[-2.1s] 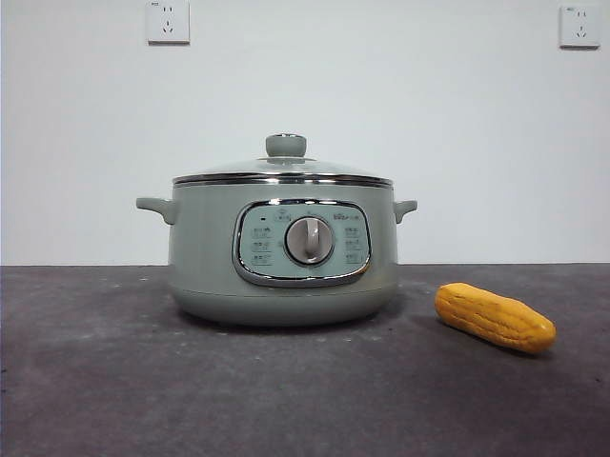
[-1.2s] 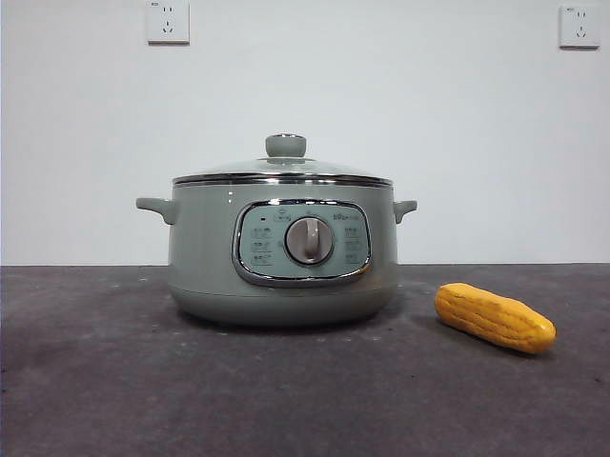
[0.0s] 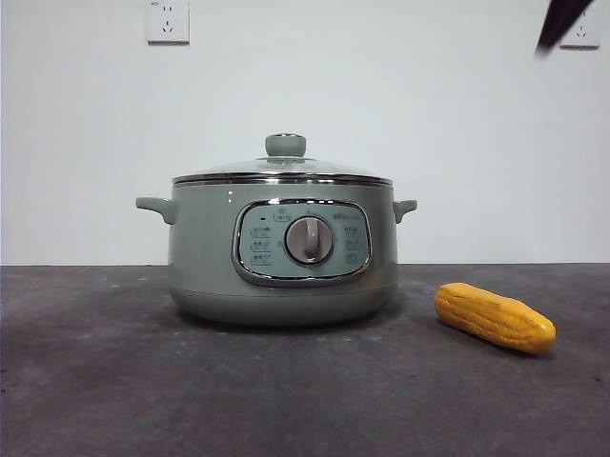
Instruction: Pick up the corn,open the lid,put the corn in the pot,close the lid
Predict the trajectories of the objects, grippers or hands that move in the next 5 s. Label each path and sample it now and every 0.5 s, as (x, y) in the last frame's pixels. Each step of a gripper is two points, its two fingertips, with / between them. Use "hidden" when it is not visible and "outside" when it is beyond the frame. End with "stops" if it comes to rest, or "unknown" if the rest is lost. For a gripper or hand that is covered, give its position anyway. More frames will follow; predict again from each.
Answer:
yellow corn cob: (495, 318) (495, 318) (498, 318) (507, 172) (603, 1) hidden hidden hidden hidden hidden (432, 11)
glass pot lid: (282, 166) (282, 166) (282, 166) (282, 166) (282, 166) (282, 166) (282, 166) (282, 166) (282, 166) (249, 99) (159, 18)
left gripper: outside outside outside outside (213, 59)/(271, 24) (247, 121)/(305, 105) (257, 147)/(313, 136) (262, 156)/(314, 148) (267, 155)/(309, 151) (232, 79)/(274, 75) outside
right gripper: (540, 52)/(608, 57) (469, 293)/(559, 301) (500, 332)/(545, 322) (508, 187)/(553, 176) outside outside outside outside outside outside (423, 10)/(462, 24)

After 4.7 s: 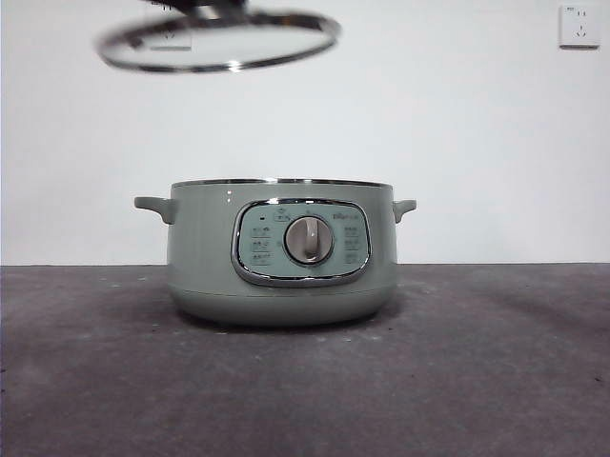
yellow corn cob: hidden (430, 13) (333, 88) (274, 133) hidden hidden hidden hidden hidden hidden hidden
glass pot lid: (218, 38) (109, 1) (65, 3) (37, 3) (35, 1) (39, 2) (44, 6) (56, 12) (108, 33) (188, 76) (253, 109)
left gripper: (198, 10)/(242, 5) outside outside outside outside outside outside outside (116, 11)/(170, 6) (166, 46)/(221, 40) (233, 82)/(278, 76)
right gripper: outside (421, 12)/(460, 25) (325, 96)/(360, 102) (272, 177)/(305, 179) (286, 224)/(320, 225) (290, 240)/(324, 239) (272, 241)/(333, 243) (271, 136)/(346, 146) outside outside outside

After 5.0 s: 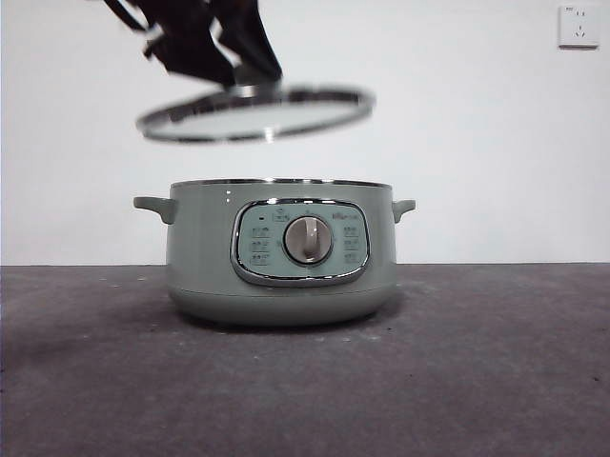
glass pot lid: (255, 110) (270, 143) (280, 159) (281, 164) stops
left gripper: (235, 84)/(280, 77) (253, 120)/(295, 114) (264, 142)/(305, 137) (267, 152)/(307, 148) (269, 139)/(315, 126) (271, 127)/(322, 105) outside outside outside outside outside

